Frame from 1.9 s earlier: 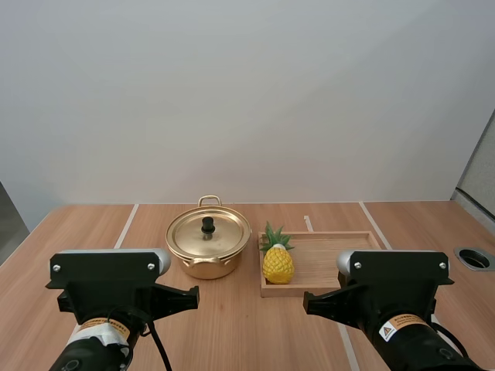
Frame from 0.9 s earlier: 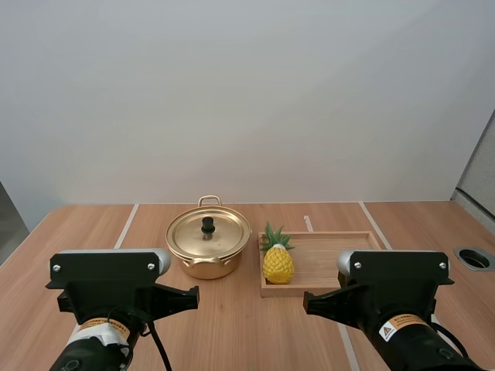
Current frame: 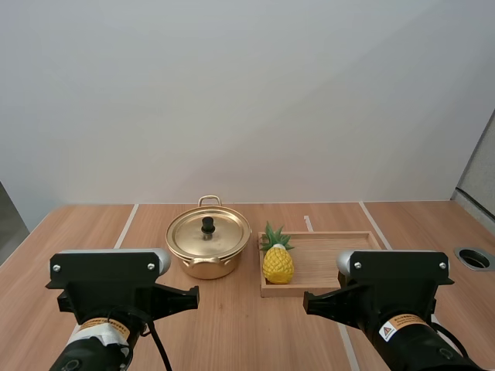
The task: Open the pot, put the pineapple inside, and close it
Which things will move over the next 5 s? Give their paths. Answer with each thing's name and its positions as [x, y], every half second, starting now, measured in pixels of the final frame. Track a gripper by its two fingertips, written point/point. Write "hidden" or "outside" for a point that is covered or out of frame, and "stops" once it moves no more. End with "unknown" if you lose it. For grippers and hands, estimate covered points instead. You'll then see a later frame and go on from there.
left gripper: [143, 254]/[149, 254] [143, 254]/[149, 254] [143, 254]/[149, 254] [143, 254]/[149, 254] [143, 254]/[149, 254] [143, 254]/[149, 254] [139, 225]/[145, 225] [131, 176]/[139, 176] [92, 113]/[102, 115] [61, 49]/[72, 52] [111, 19]/[120, 21]
right gripper: [346, 257]/[353, 257] [346, 257]/[353, 257] [346, 257]/[353, 257] [346, 257]/[353, 257] [346, 257]/[353, 257] [346, 257]/[353, 257] [353, 234]/[359, 234] [361, 195]/[369, 194] [391, 141]/[400, 139] [416, 80]/[426, 78] [382, 36]/[391, 34]

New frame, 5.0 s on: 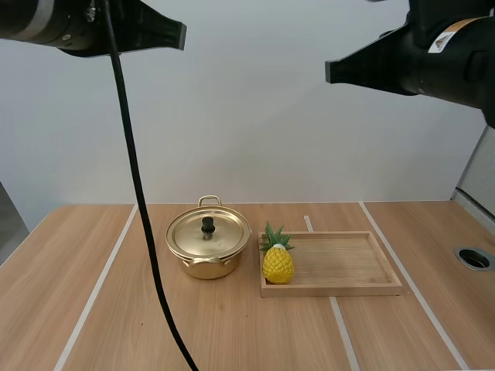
left gripper: [111, 19]/[120, 21] [135, 61]/[142, 63] [155, 94]/[162, 95] [172, 128]/[179, 130] [182, 166]/[188, 167] [188, 189]/[194, 190] [196, 193]/[202, 194] [204, 197]/[210, 198] [205, 212]/[214, 211] [206, 227]/[217, 224] [202, 228]/[220, 228]
right gripper: [382, 36]/[391, 34] [359, 94]/[367, 93] [343, 130]/[350, 128] [334, 142]/[341, 141] [323, 156]/[330, 156] [323, 157]/[330, 156] [323, 157]/[330, 156] [323, 157]/[330, 156] [323, 159]/[330, 158] stops

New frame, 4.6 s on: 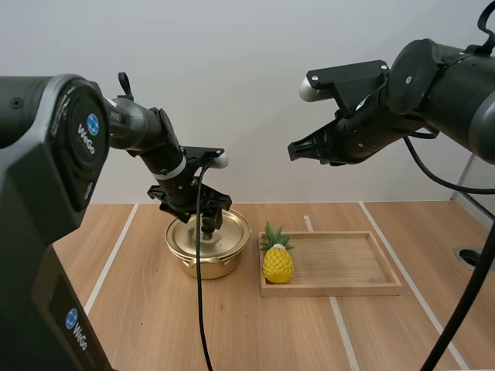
gold pot lid: [209, 232] [209, 232] [209, 232] [211, 232] [208, 188] [198, 115] [181, 36] [164, 9] [155, 0] stops
left gripper: [207, 230]/[218, 226] [200, 228]/[220, 228] [194, 226]/[223, 230] [206, 230]/[215, 230] [202, 189]/[211, 190] [193, 118]/[204, 119] [174, 38]/[187, 40] outside outside outside outside
right gripper: [323, 162]/[329, 161] [321, 162]/[328, 161] [319, 162]/[326, 161] [319, 162]/[326, 161] [321, 164]/[328, 163] [323, 166]/[330, 166] [323, 169]/[330, 168] [320, 174]/[327, 172] [313, 181]/[321, 179] [299, 192]/[307, 191] [278, 215]/[284, 213]

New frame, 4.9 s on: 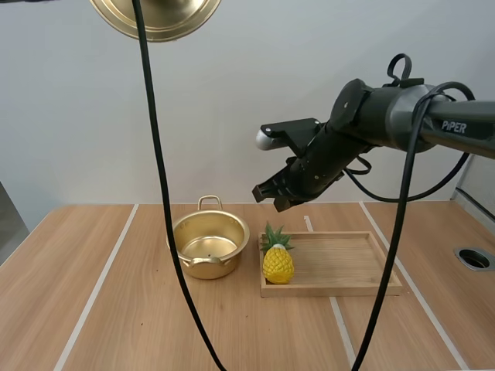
toy pineapple: [278, 257] [278, 257] [278, 257] [278, 257] [278, 257] [278, 257] [279, 257] [280, 252] [278, 240] [276, 219] [272, 184]
right gripper: [278, 211]/[285, 209] [277, 230]/[284, 228] [276, 250]/[283, 247] [268, 256]/[301, 245] [266, 262]/[299, 252] [265, 271]/[298, 262] [264, 270]/[297, 261] [263, 265]/[296, 257] [262, 254]/[295, 245] [261, 230]/[290, 228] [261, 188]/[281, 201]

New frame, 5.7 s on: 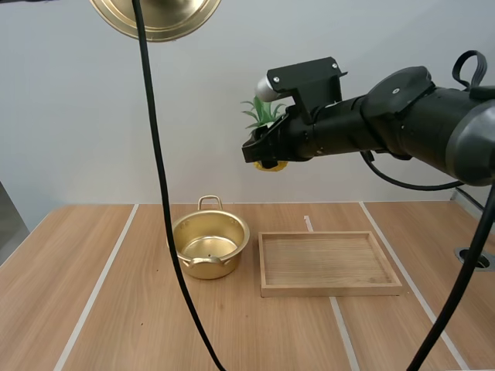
toy pineapple: [268, 138] [237, 169] [216, 197] [214, 218] [213, 234] [213, 241] stops
right gripper: [261, 131]/[269, 166] [228, 163]/[241, 194] [206, 192]/[220, 219] [203, 213]/[217, 238] [203, 229]/[217, 252] [203, 235]/[217, 256] [201, 236]/[215, 257] [202, 230]/[215, 252] [222, 186]/[235, 209] [243, 141]/[255, 166] [315, 100]/[323, 126]

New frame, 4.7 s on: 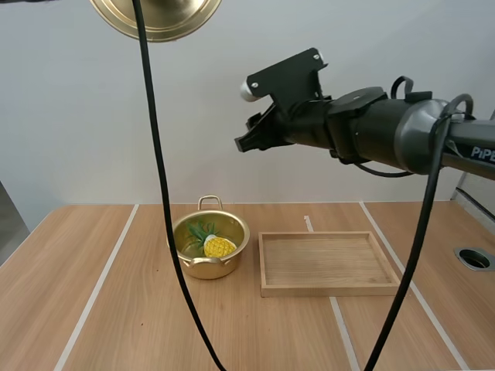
gold pot lid: [155, 0] [155, 0] [157, 2] [171, 26] [192, 115] [198, 174] [201, 199] [206, 219] [206, 227] [206, 233] [207, 233]
left gripper: outside outside outside [163, 19]/[177, 22] [184, 111]/[196, 114] [190, 170]/[201, 174] [195, 196]/[205, 199] [200, 215]/[210, 218] [200, 223]/[210, 226] [201, 229]/[211, 232] [201, 229]/[211, 232]
right gripper: [252, 120]/[264, 146] [349, 84]/[355, 112] [357, 65]/[364, 98] [347, 83]/[355, 116] [343, 91]/[351, 122] [341, 94]/[349, 125] [339, 98]/[346, 130] [336, 103]/[343, 135] stops

